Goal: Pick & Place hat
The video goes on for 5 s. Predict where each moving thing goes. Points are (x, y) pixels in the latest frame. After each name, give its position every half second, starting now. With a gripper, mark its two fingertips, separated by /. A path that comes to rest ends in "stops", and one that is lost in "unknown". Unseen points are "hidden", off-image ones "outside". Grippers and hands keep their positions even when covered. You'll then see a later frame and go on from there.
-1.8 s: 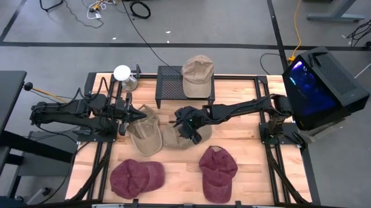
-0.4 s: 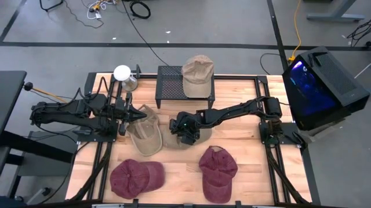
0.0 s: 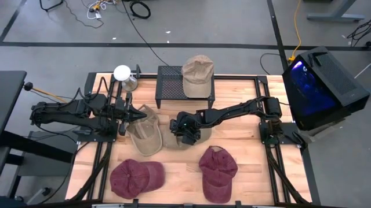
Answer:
tan baseball cap: (187, 135) (188, 133) (188, 132) (183, 117) (188, 93) (196, 74) (204, 57) (202, 55) (199, 53) (196, 60) (197, 64)
robot's right gripper: (176, 136)/(175, 135) (180, 134)/(179, 134) (184, 128)/(184, 128) (193, 113)/(193, 113) (198, 89)/(198, 88) (206, 65)/(206, 65) (214, 51)/(214, 51) (212, 45)/(212, 45) (207, 46)/(208, 45) (205, 54)/(205, 53) (204, 56)/(205, 56)

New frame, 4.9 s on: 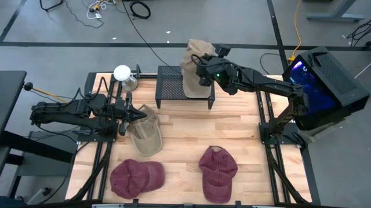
tan baseball cap: (197, 63) (196, 65) (196, 67) (196, 69) stops

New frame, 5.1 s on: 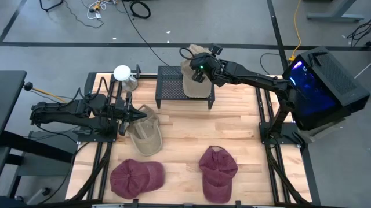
robot's right gripper: (200, 57)/(202, 55) (199, 60)/(203, 53) (186, 78)/(188, 70) (188, 115)/(186, 107) (194, 137)/(191, 129) (200, 152)/(197, 144) (215, 173)/(211, 165) (222, 178)/(219, 170) (220, 177)/(217, 170) (218, 174)/(217, 171) (215, 174)/(215, 174)

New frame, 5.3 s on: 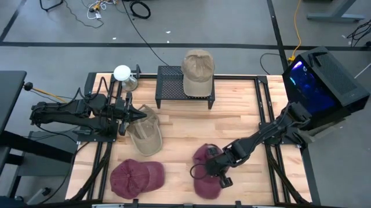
maroon baseball cap: (210, 171) (192, 159) (187, 153) (182, 146) (177, 140) (180, 136) (182, 134) (185, 134) (181, 133) stops
robot's right gripper: (210, 174)/(210, 174) (196, 161)/(196, 161) (189, 151)/(189, 151) (182, 143)/(182, 143) (181, 138)/(181, 138) (182, 137)/(182, 137) (183, 134)/(183, 134) (186, 133)/(186, 133) (183, 133)/(183, 133) (182, 131)/(182, 131) (182, 129)/(182, 129)

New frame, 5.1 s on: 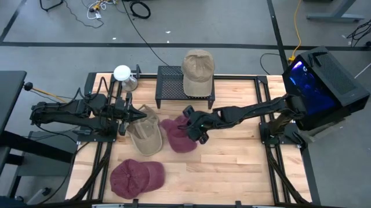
maroon baseball cap: (181, 133) (175, 117) (172, 101) (169, 86) (165, 81) (165, 77) stops
robot's right gripper: (183, 127)/(183, 127) (177, 112)/(177, 112) (175, 89)/(175, 89) (173, 75)/(173, 75) (168, 69)/(168, 69) (168, 70)/(168, 70) (171, 71)/(171, 71) (173, 73)/(173, 73) (172, 75)/(172, 73) (172, 75)/(173, 73) (175, 72)/(176, 69)

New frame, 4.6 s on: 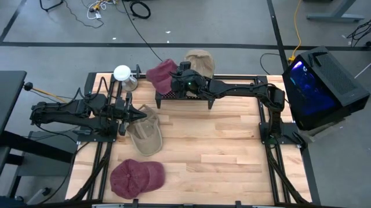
robot's right gripper: (172, 76)/(173, 73) (177, 71)/(178, 68) (188, 95)/(188, 95) (206, 113)/(206, 113) (219, 116)/(219, 116) (226, 120)/(226, 120) (229, 122)/(229, 122) (231, 119)/(231, 119) stops

